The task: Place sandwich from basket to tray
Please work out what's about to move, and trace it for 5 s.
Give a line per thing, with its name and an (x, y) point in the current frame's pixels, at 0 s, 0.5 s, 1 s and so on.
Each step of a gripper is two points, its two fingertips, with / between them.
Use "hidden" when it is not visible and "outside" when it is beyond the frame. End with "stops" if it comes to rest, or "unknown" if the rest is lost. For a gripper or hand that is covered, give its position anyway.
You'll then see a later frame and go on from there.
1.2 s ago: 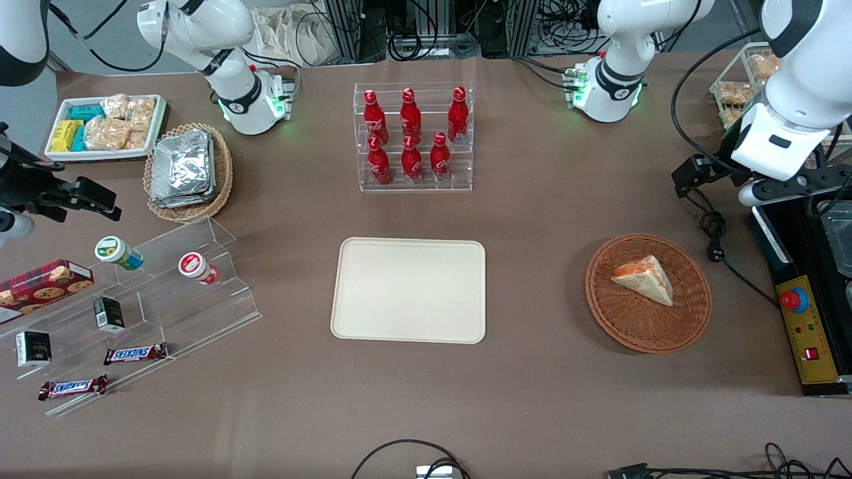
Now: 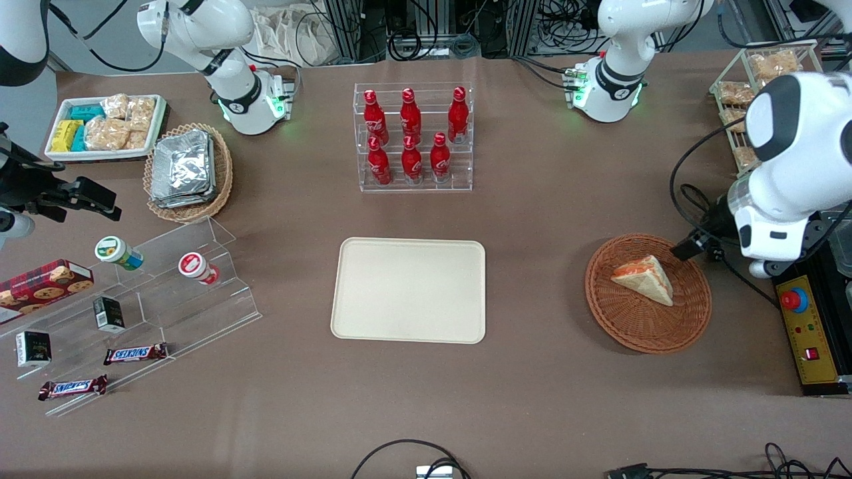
triangular sandwich: (644, 279) (644, 279) (644, 279) (644, 279) (646, 281) (642, 283) (587, 269) (544, 275) (502, 281) (470, 286) (470, 287)
gripper: (675, 252)/(707, 225) (661, 275)/(678, 242) (653, 284)/(666, 250) (644, 289)/(655, 257) (644, 281)/(649, 267) (649, 276)/(652, 270) (584, 249)/(590, 246) (500, 233)/(506, 232) (475, 251)/(480, 251) (469, 263)/(475, 263) (464, 272)/(476, 271)

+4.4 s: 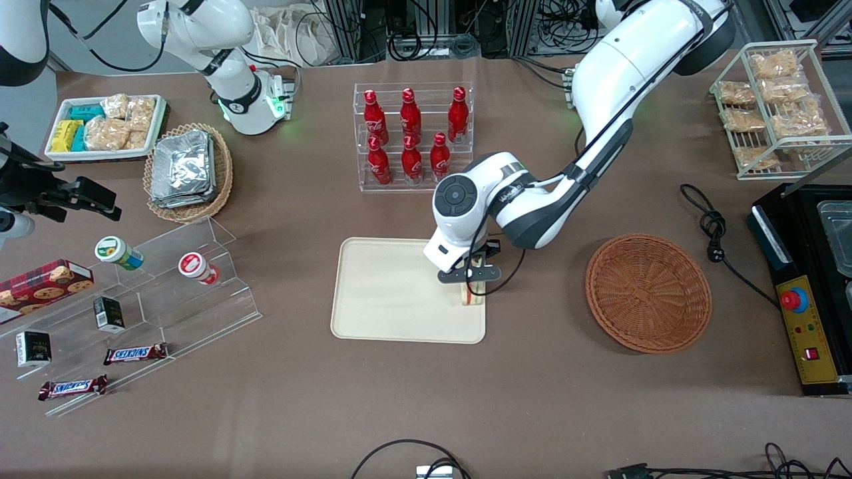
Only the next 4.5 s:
gripper: (470, 260)/(475, 259) (467, 272)/(475, 271) (453, 275)/(485, 270) (473, 281)/(510, 268) (560, 272)/(600, 258) (634, 244)/(678, 232) (636, 236)/(680, 224) (661, 252)/(708, 241) (706, 261)/(755, 251) (699, 238)/(749, 230)

